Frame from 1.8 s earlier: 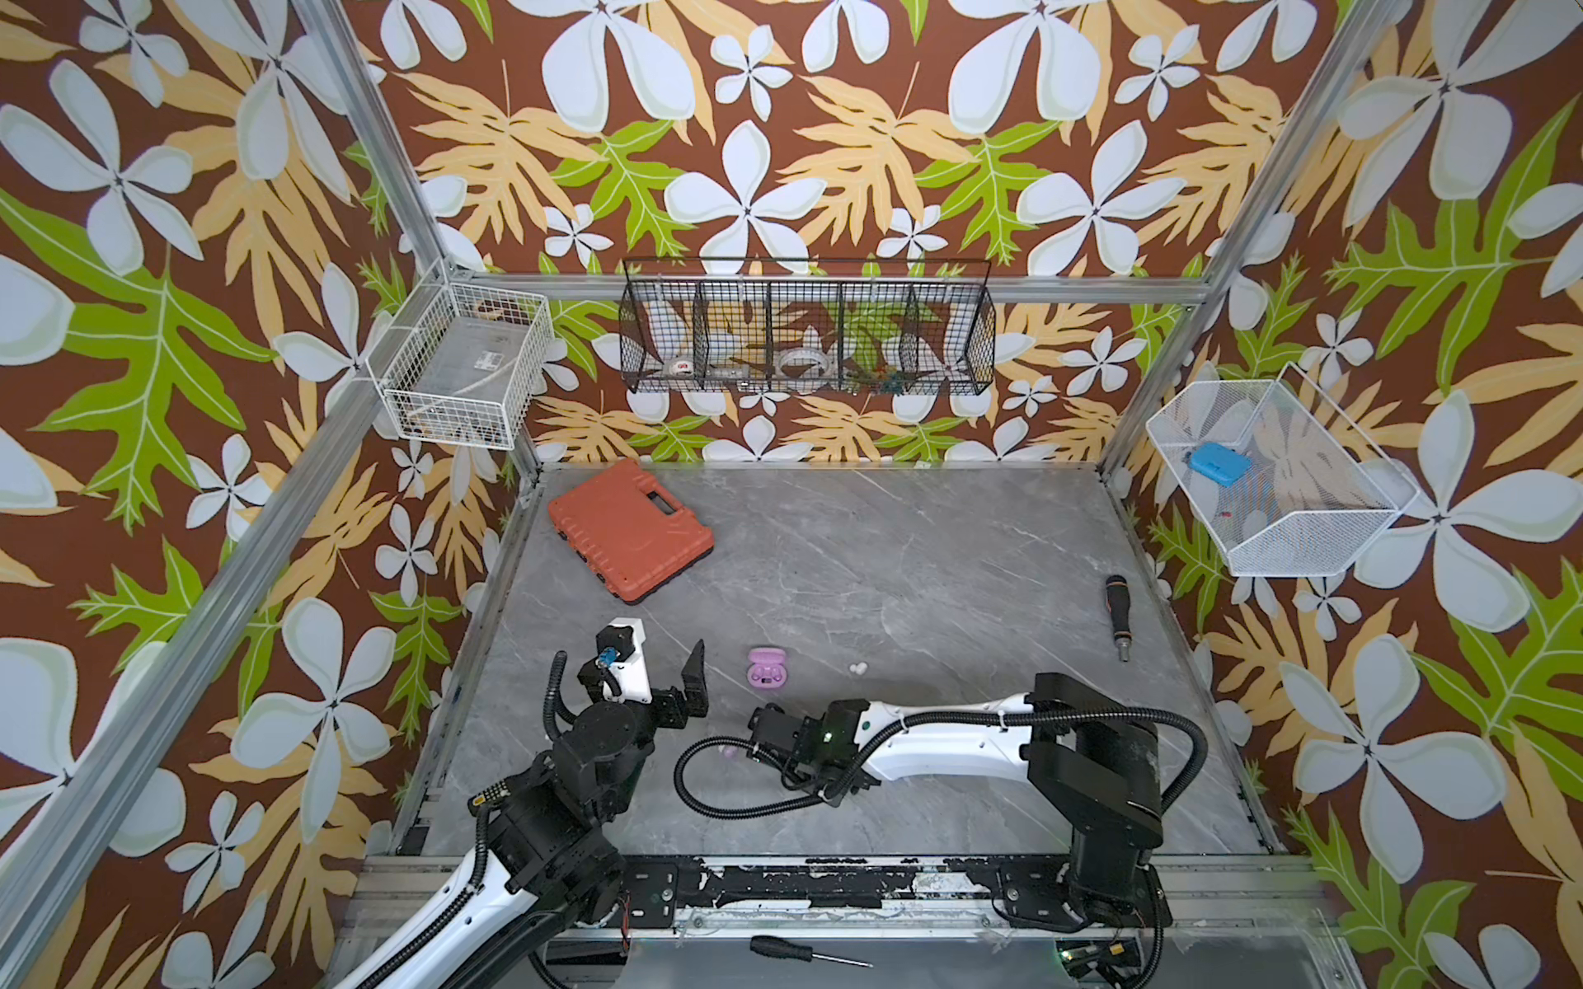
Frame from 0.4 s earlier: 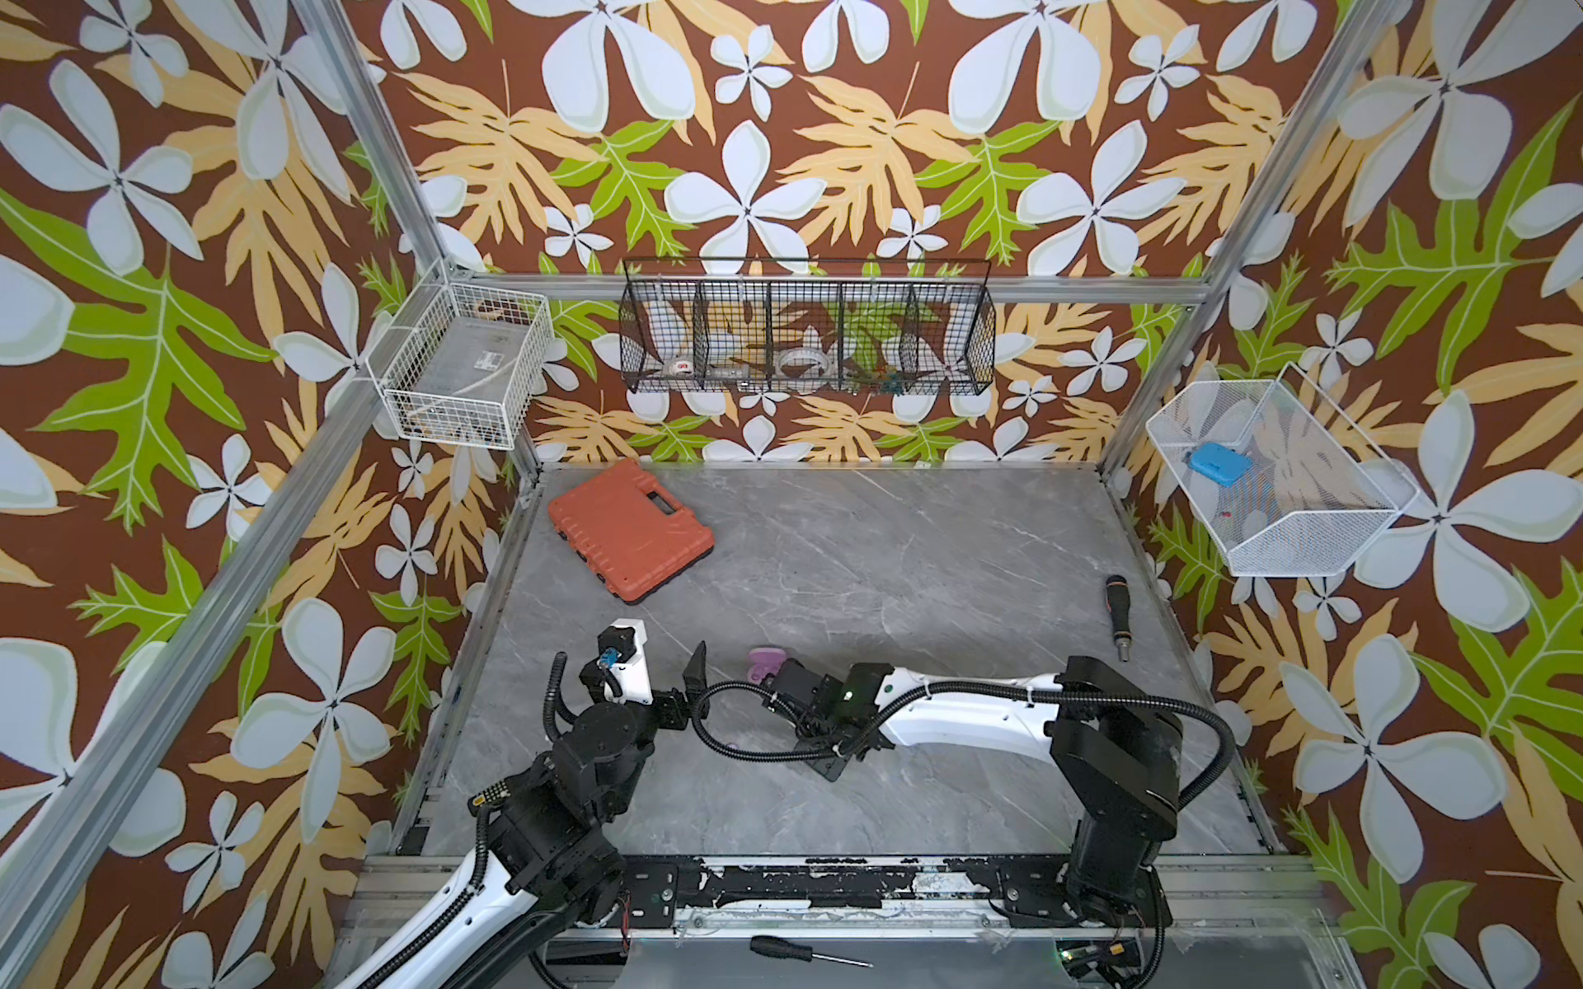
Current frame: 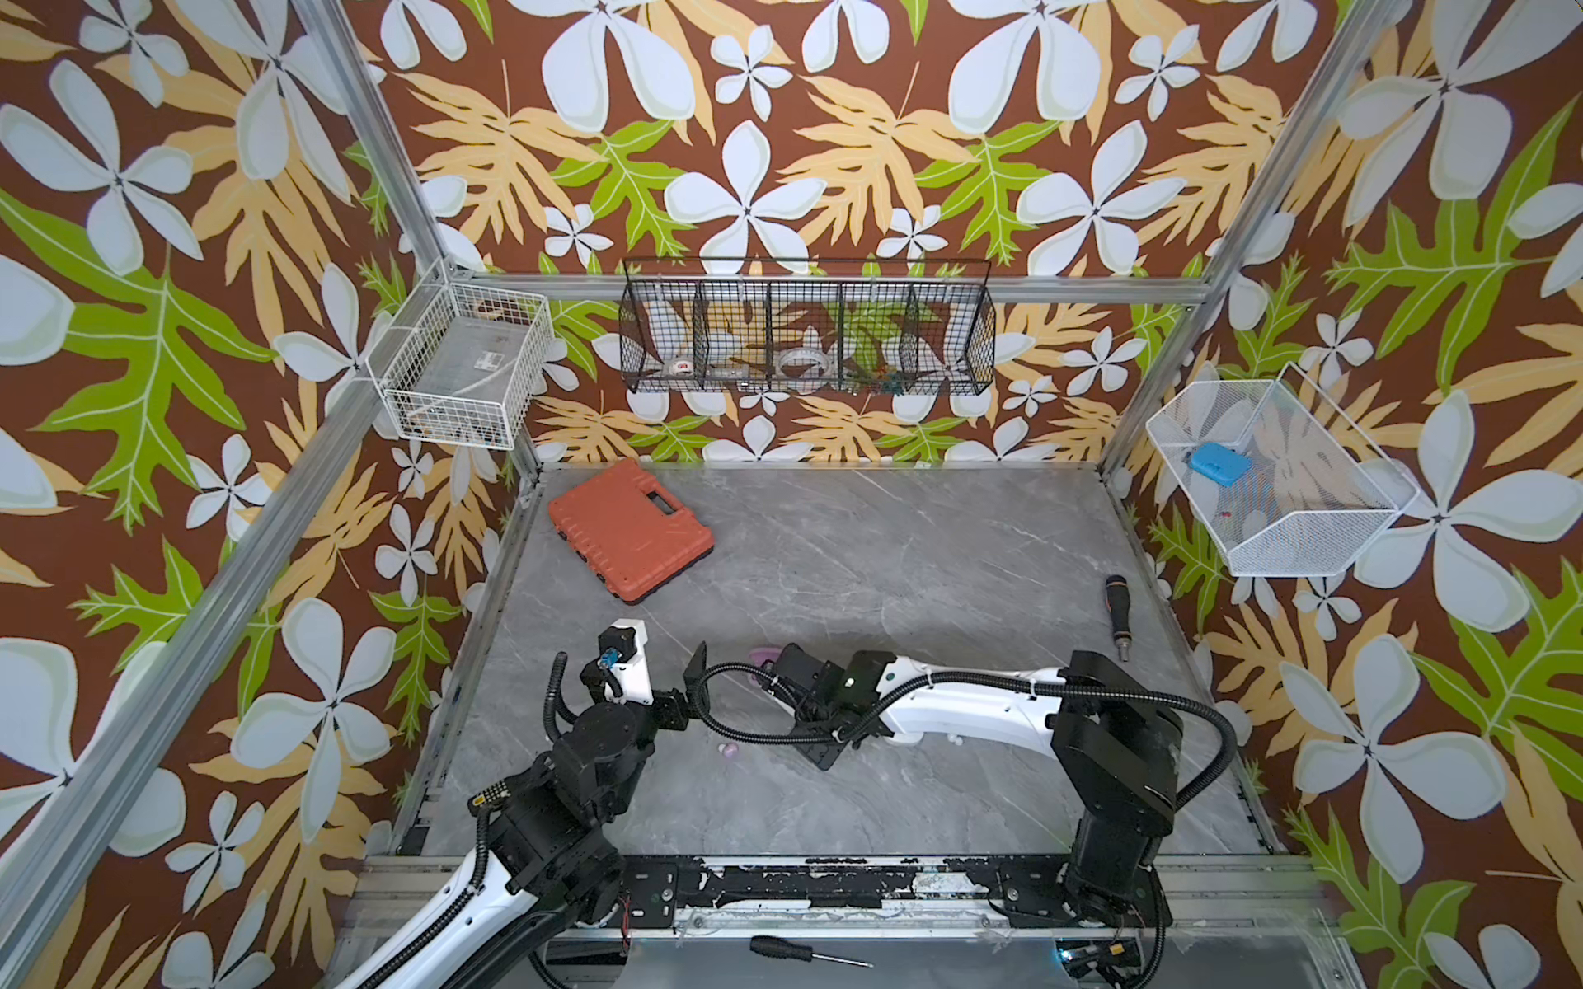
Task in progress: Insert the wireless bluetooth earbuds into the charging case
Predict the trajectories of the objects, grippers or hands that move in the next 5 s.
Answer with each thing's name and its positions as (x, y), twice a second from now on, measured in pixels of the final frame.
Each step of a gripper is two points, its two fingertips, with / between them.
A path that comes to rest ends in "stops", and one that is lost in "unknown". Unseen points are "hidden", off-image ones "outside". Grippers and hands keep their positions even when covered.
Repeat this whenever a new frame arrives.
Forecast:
robot's right gripper: (813, 739)/(819, 731) (804, 717)/(810, 710) (774, 686)/(780, 681) stops

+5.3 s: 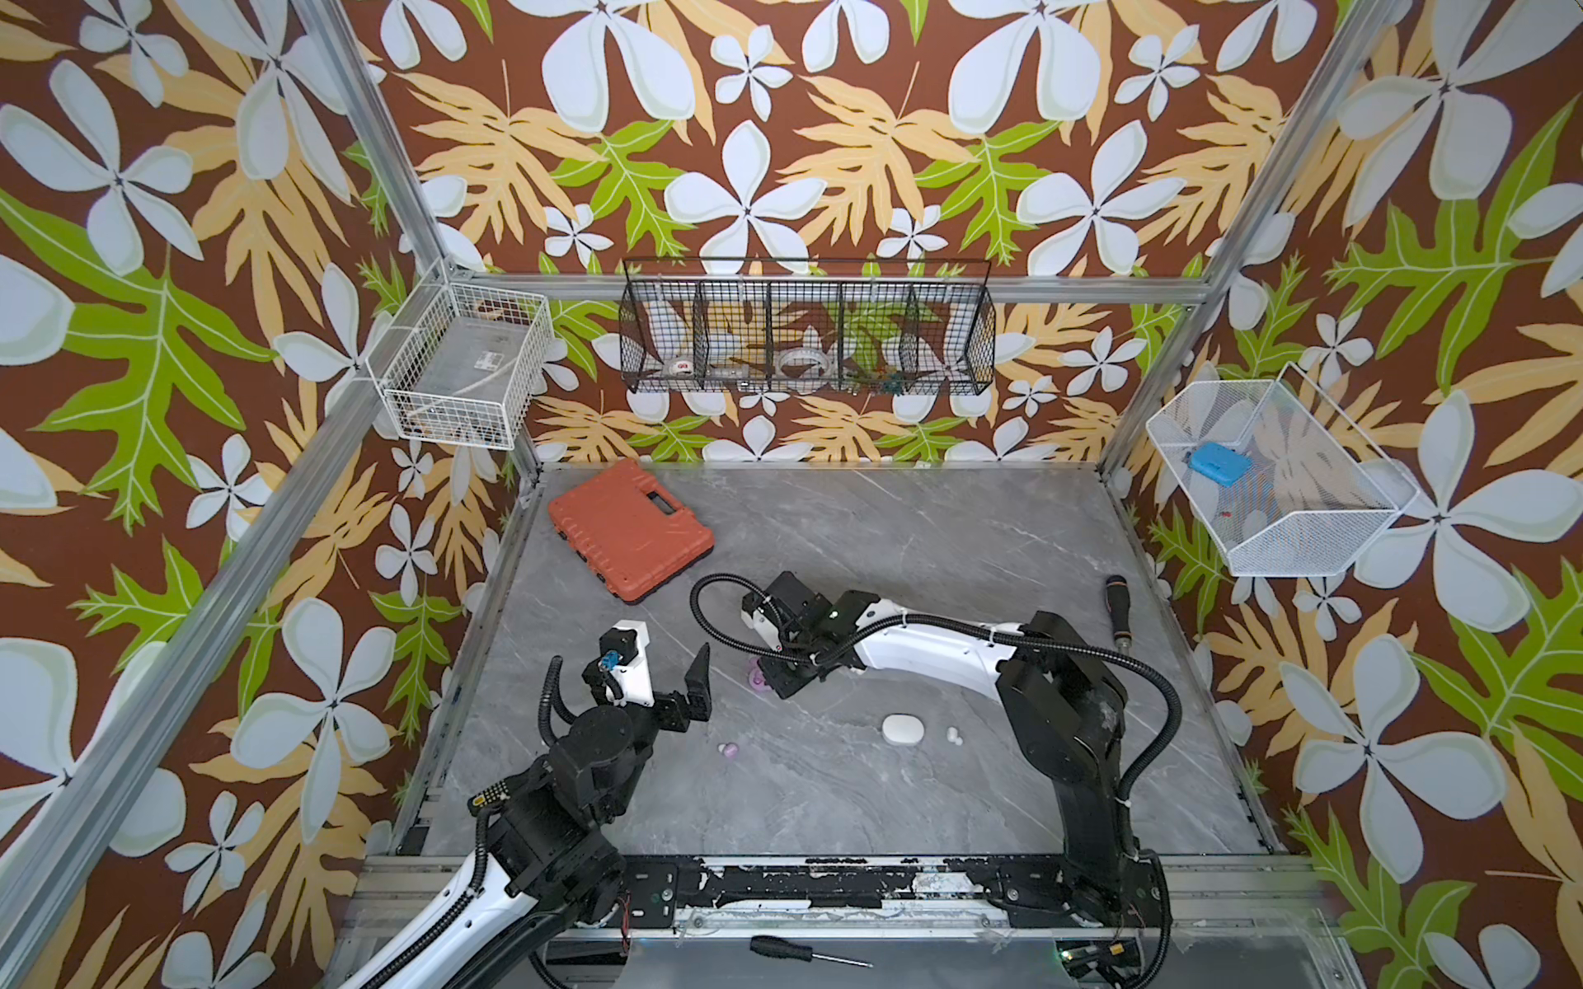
robot's left gripper: (636, 639)/(707, 647) (636, 639)/(707, 647) (605, 625)/(679, 619) (582, 642)/(658, 626) stops
robot's right gripper: (769, 681)/(780, 673) (767, 679)/(799, 659) (752, 697)/(806, 681) (748, 717)/(809, 714) (734, 732)/(789, 731) (728, 740)/(767, 741) (723, 749)/(756, 750) (720, 751)/(746, 752) stops

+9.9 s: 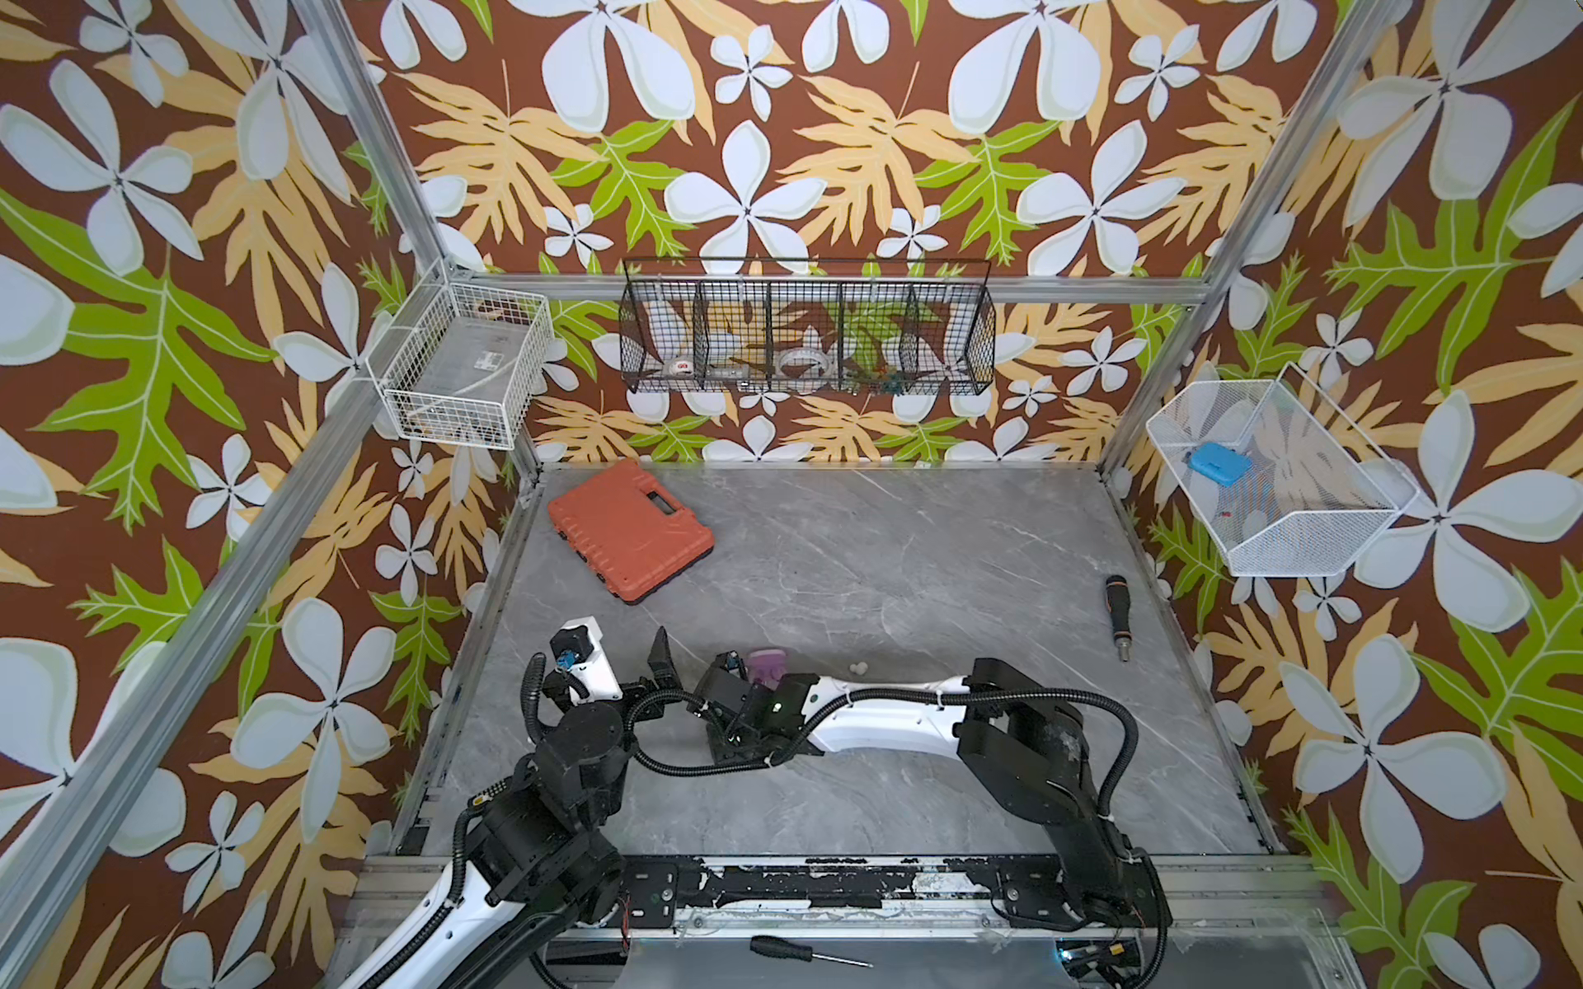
robot's left gripper: (590, 644)/(664, 631) (590, 644)/(664, 632) (590, 644)/(664, 632) (591, 644)/(665, 632) (588, 644)/(662, 631) (590, 643)/(664, 632) (540, 656)/(614, 623) (521, 664)/(594, 624) stops

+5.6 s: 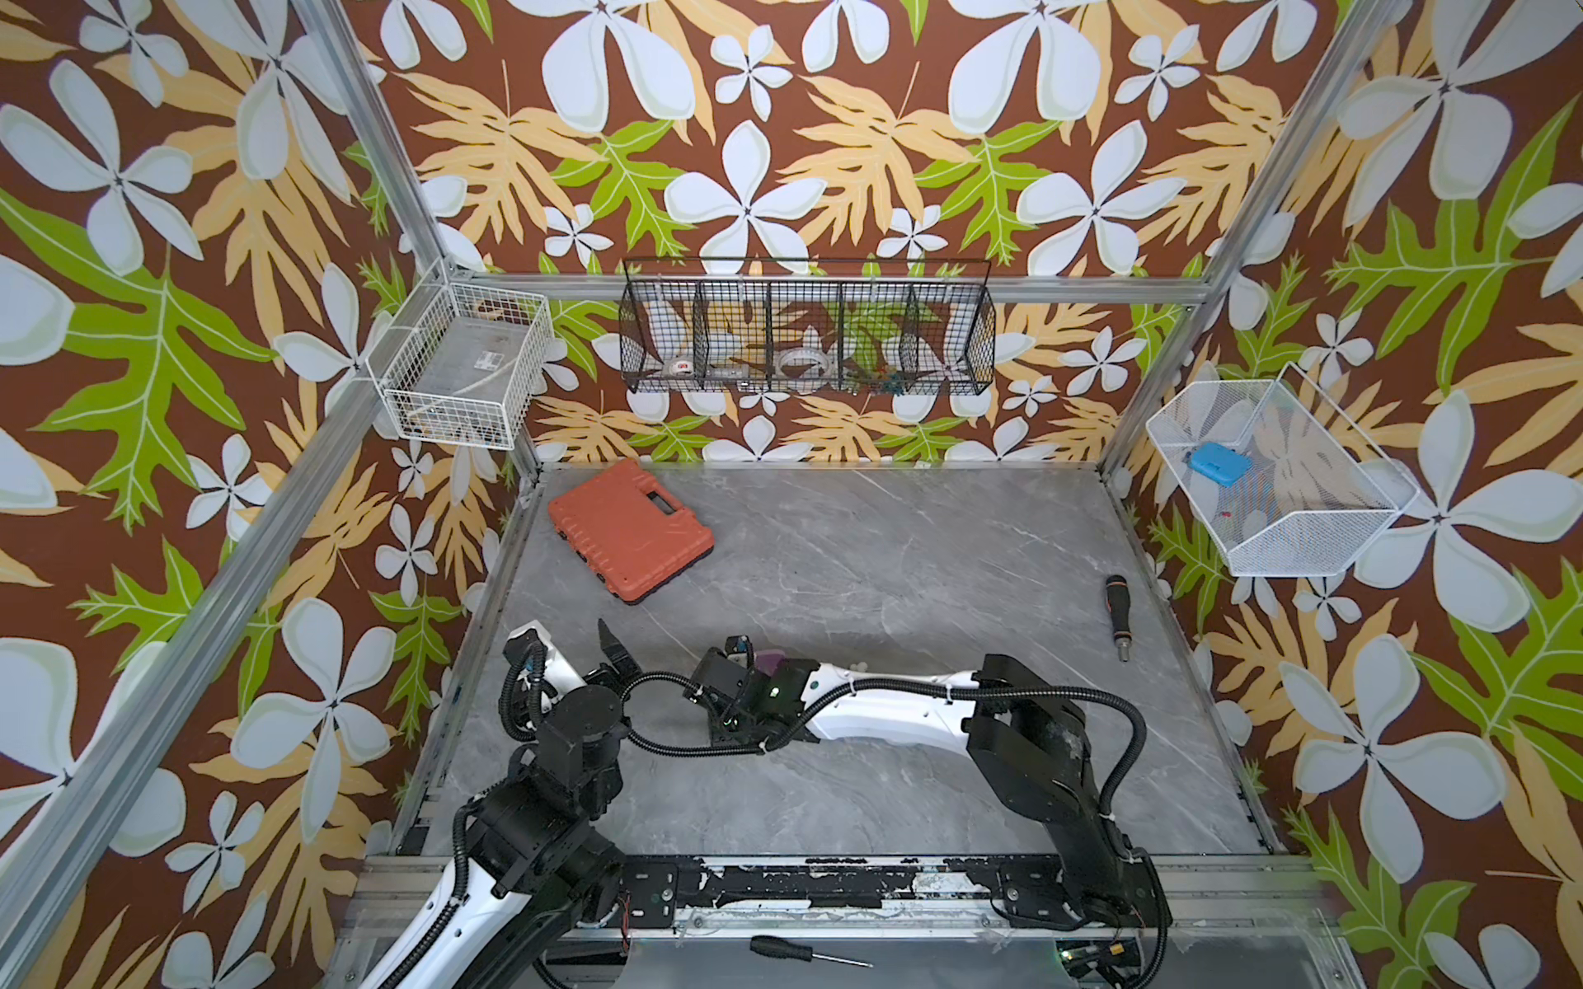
robot's right gripper: (727, 730)/(737, 729) (746, 701)/(756, 700) (761, 674)/(771, 673) (756, 671)/(766, 669) (756, 673)/(766, 672) (757, 675)/(767, 674) (756, 677)/(765, 676) (755, 678)/(765, 677) (753, 678)/(766, 676) (747, 674)/(765, 672) (730, 651)/(777, 649)

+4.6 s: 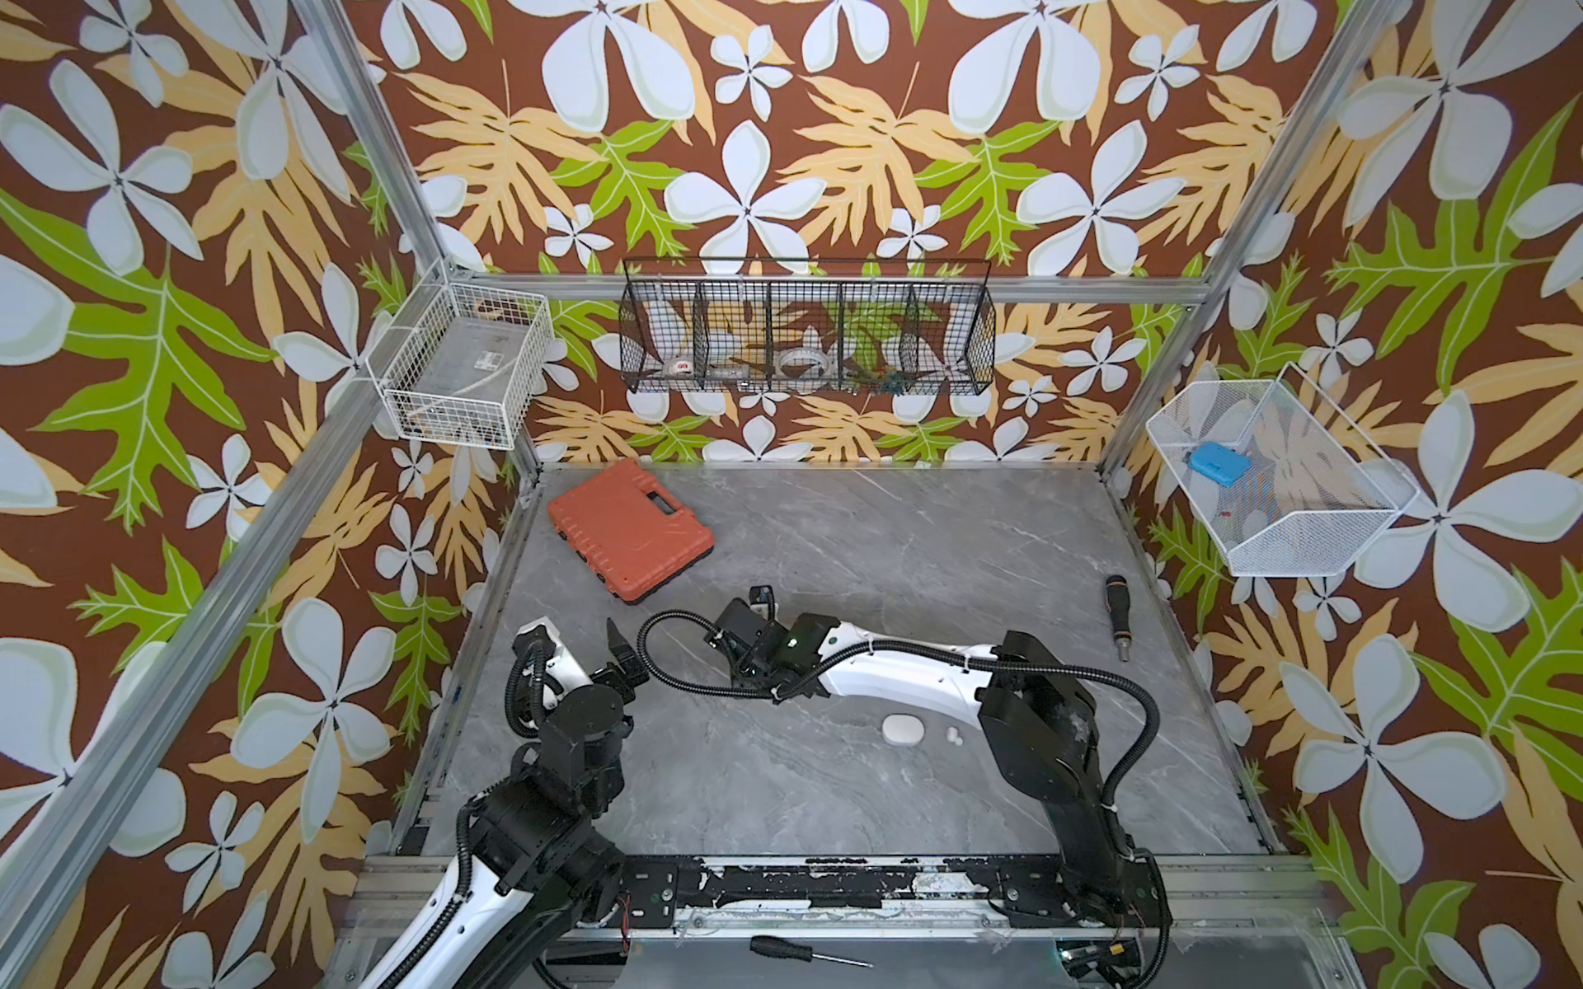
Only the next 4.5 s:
robot's left gripper: (537, 657)/(611, 624) (562, 650)/(637, 627) (611, 643)/(682, 637) (634, 646)/(704, 646) (638, 646)/(707, 648) (639, 646)/(708, 649) (640, 646)/(708, 649) (640, 646)/(709, 649) (640, 641)/(708, 644) (668, 621)/(733, 611)
robot's right gripper: (746, 674)/(766, 673) (728, 647)/(784, 644) (766, 620)/(829, 620) (773, 607)/(825, 608) (741, 624)/(788, 623) (731, 638)/(776, 636) (725, 649)/(770, 645) (725, 665)/(770, 660) (772, 631)/(826, 625) (877, 655)/(941, 660)

